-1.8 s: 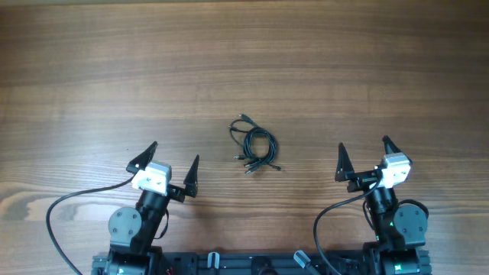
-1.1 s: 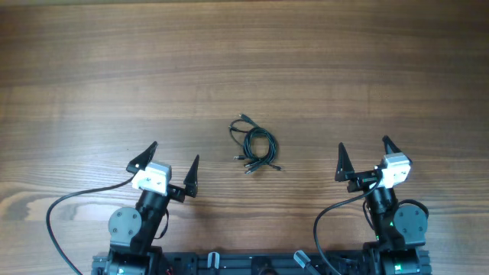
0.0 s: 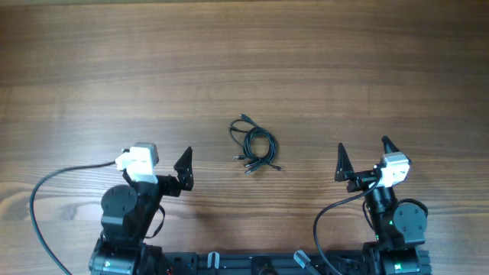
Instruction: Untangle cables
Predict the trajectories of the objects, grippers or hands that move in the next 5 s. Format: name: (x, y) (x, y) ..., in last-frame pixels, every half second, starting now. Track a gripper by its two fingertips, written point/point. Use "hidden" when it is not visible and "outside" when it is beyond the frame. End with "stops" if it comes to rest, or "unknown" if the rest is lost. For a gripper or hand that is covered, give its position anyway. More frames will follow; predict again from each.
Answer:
black cable: (257, 145) (257, 145) (257, 145) (257, 145) (257, 145) (257, 145) (265, 144) (277, 134) (260, 131) (252, 134) (245, 116)
black cable: (258, 146) (258, 146) (258, 146) (258, 146) (258, 146) (258, 146) (264, 145) (276, 134) (258, 132) (250, 135) (244, 117)
black cable with silver plugs: (256, 144) (256, 144) (256, 144) (256, 144) (256, 144) (256, 144) (264, 143) (276, 133) (259, 130) (251, 133) (245, 115)
robot's left gripper: (150, 144)/(189, 149) (150, 152)/(188, 149) (150, 148)/(189, 145) (176, 127)/(211, 122) (230, 114)/(257, 117) (246, 139)/(255, 141) (259, 134)/(259, 134) (243, 130)/(243, 130) (244, 117)/(263, 118) (234, 126)/(253, 128) (244, 119)/(244, 119)
robot's right gripper: (341, 144)/(383, 137) (343, 144)/(386, 136) (334, 152)/(373, 144) (327, 132)/(364, 127) (323, 126)/(351, 125) (323, 126)/(349, 127) (281, 143)/(301, 143) (304, 134)/(304, 134) (268, 132)/(268, 131) (263, 131)/(264, 131) (262, 136)/(271, 135)

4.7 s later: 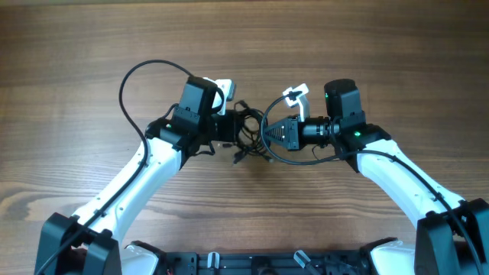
black cable: (251, 134) (241, 104) (257, 132) (255, 151) (258, 159) (257, 132) (222, 118) (262, 118) (278, 116) (280, 115) (304, 84)
black cable: (250, 134) (240, 105) (248, 133) (251, 151) (256, 159) (221, 127) (181, 113) (225, 129) (241, 140) (244, 143) (213, 126)
black cable with silver plugs: (251, 133) (241, 104) (257, 133) (254, 151) (257, 159) (250, 128) (221, 116) (263, 119) (275, 122) (275, 122) (267, 122)
robot's left gripper: (236, 122)/(243, 122) (234, 98)/(234, 98) (230, 119)/(230, 119) (251, 140)/(251, 140) (261, 134)/(261, 134) (194, 121)/(194, 121) (144, 110)/(144, 110) (226, 96)/(230, 97) (202, 116)/(222, 113) (230, 137)/(250, 135) (228, 145)/(228, 145)
robot's right gripper: (262, 133)/(262, 133) (290, 137)/(307, 143) (282, 131)/(299, 135) (263, 124)/(275, 121) (264, 139)/(264, 139) (316, 135)/(316, 135) (356, 95)/(356, 95) (338, 105)/(351, 107) (298, 124)/(314, 123) (298, 113)/(303, 113) (311, 78)/(311, 78)

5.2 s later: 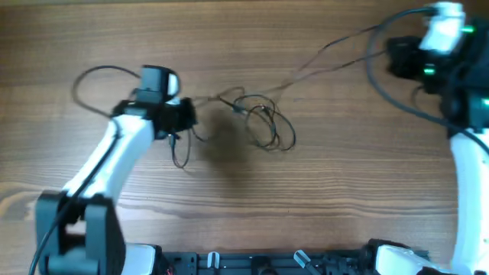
black cable: (313, 72) (399, 90) (421, 99) (419, 108) (416, 118) (414, 122) stops
black cable: (200, 120) (181, 119) (207, 123) (215, 127) (216, 130) (216, 131) (215, 131) (234, 118) (290, 103) (331, 108) (335, 110)
black cable with silver plugs: (264, 122) (256, 123) (254, 123) (254, 123) (254, 123) (254, 123) (254, 123) (254, 123) (257, 123) (261, 123) (261, 123)
robot's left gripper: (195, 120)/(195, 120) (147, 103)/(147, 103) (183, 105)/(183, 105) (220, 111)/(240, 110) (135, 123)/(153, 109) (128, 135)/(145, 120) stops
robot's right gripper: (388, 42)/(389, 42) outside (486, 67)/outside (349, 89)/(378, 94) (229, 116)/(250, 109) (206, 113)/(222, 116) (217, 114)/(221, 116) (221, 100)/(221, 100) outside (365, 60)/(389, 76) (264, 77)/(283, 90)

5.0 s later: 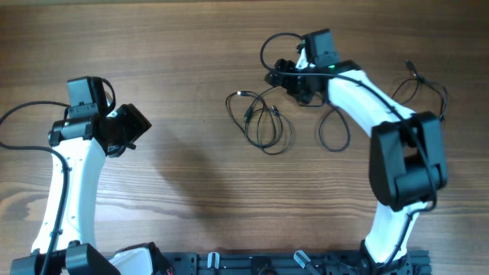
black cable: (335, 110) (335, 110) (340, 91) (364, 60) (396, 73) (405, 73) (405, 73) (403, 73) stops
black cable with silver plugs: (261, 123) (261, 123) (264, 123) (270, 125) (270, 125) (267, 121) (259, 112) (309, 86) (387, 60) (393, 95) (393, 95)
robot's left gripper: (129, 138)/(147, 122) (130, 139)/(147, 123) (130, 139)/(147, 123) (130, 139)/(147, 124) (130, 139)/(147, 124) (130, 139)/(147, 124) (130, 139)/(147, 124) (130, 139)/(147, 123) (130, 139)/(147, 123) (131, 136)/(150, 118) (145, 143)/(182, 132)
robot's right gripper: (266, 78)/(287, 89) (263, 77)/(274, 93) (270, 85)/(270, 85) (429, 55)/(431, 58) (337, 85)/(368, 90) (291, 137)/(300, 136) (291, 121)/(292, 121) (291, 17)/(291, 17) outside (425, 27)/(471, 41) (357, 83)/(398, 86)

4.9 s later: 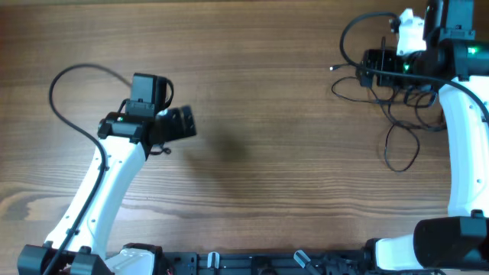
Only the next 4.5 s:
robot's left gripper: (154, 127)/(191, 119) (125, 158)/(165, 145) (119, 193)/(159, 181) (119, 194)/(160, 181) (119, 194)/(160, 181) (119, 194)/(160, 181) (122, 168)/(158, 156) (135, 148)/(170, 144) stops
robot's right gripper: (357, 71)/(398, 73) (367, 121)/(414, 120) (368, 154)/(415, 154) (356, 135)/(405, 125) (340, 144)/(381, 136) stops

